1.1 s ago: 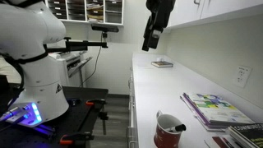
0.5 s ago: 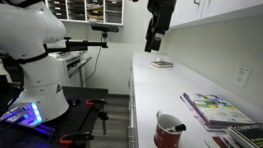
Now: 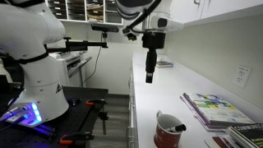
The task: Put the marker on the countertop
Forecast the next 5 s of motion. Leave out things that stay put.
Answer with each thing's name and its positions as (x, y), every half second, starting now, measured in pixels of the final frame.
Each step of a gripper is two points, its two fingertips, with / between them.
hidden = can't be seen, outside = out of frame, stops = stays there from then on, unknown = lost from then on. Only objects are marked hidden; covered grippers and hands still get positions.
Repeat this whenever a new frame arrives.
marker with black cap: (172, 129) (172, 129) (172, 129) (173, 130) (175, 130) (177, 131) (170, 117) (160, 99) (151, 81) (161, 103) (165, 107)
red mug: (168, 132) (168, 132) (168, 132) (168, 132) (170, 132) (171, 133) (172, 133) (173, 134) stops
gripper: (150, 82)/(150, 76) (151, 95)/(153, 86) (153, 105)/(160, 95) (166, 123)/(173, 115) (172, 133)/(177, 127) (178, 136)/(180, 134) (190, 129)/(191, 126) (172, 95)/(174, 93) (153, 84)/(154, 82) (162, 107)/(164, 105) (172, 111)/(174, 105)

